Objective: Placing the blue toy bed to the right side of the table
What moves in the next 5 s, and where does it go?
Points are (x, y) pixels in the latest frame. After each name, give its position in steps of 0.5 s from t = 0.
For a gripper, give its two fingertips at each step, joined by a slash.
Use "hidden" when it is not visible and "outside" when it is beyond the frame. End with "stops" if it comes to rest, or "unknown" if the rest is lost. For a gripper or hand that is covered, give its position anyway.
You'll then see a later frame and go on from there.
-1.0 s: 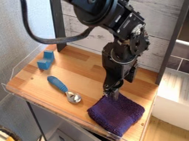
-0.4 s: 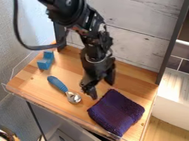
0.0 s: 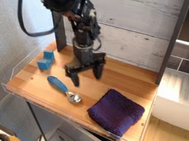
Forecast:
blue toy bed: (46, 60) (46, 60) (46, 60) (46, 60) (46, 60) (46, 60) (46, 60) (53, 60) (67, 48) (99, 57) (119, 69)
black robot gripper: (77, 87)/(98, 79) (61, 72)/(84, 71) (43, 64)/(64, 66) (31, 64)/(49, 66) (27, 64)/(46, 66) (33, 68)/(49, 70) (38, 69)/(50, 69) (45, 68)/(57, 69) (58, 56)/(72, 57) (90, 67)/(106, 67) (111, 79)/(126, 79)

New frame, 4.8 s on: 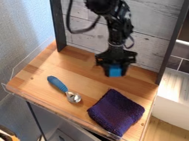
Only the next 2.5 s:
blue toy bed: (115, 66) (124, 74) (132, 81) (134, 83) stops
black robot gripper: (107, 76)/(123, 76) (116, 83)/(131, 83) (124, 90)/(139, 91) (124, 91)/(142, 93) (124, 86)/(145, 89) (125, 82)/(147, 86)

